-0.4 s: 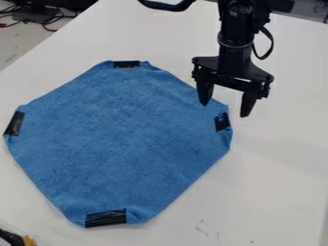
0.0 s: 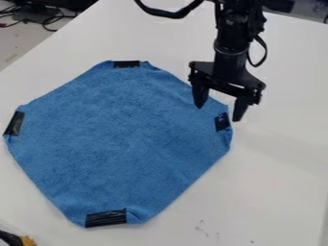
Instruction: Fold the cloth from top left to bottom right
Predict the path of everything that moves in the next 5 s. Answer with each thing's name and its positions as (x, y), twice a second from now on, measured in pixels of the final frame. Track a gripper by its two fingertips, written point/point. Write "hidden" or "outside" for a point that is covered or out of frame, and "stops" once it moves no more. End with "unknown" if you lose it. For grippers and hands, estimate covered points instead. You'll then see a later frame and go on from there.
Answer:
blue cloth with black tape: (118, 139) (118, 139) (118, 139) (118, 139) (117, 138) (117, 137) (119, 134) (120, 130) (120, 140) (120, 147) (120, 148)
black robot gripper: (199, 108)/(235, 121) (172, 89)/(203, 101) (144, 70)/(172, 80) (119, 55)/(143, 65) (115, 57)/(137, 68) (126, 62)/(135, 67) (131, 57)/(137, 60) (132, 51)/(138, 54) (134, 85)/(140, 87) (139, 117)/(146, 120) (136, 134)/(155, 144)

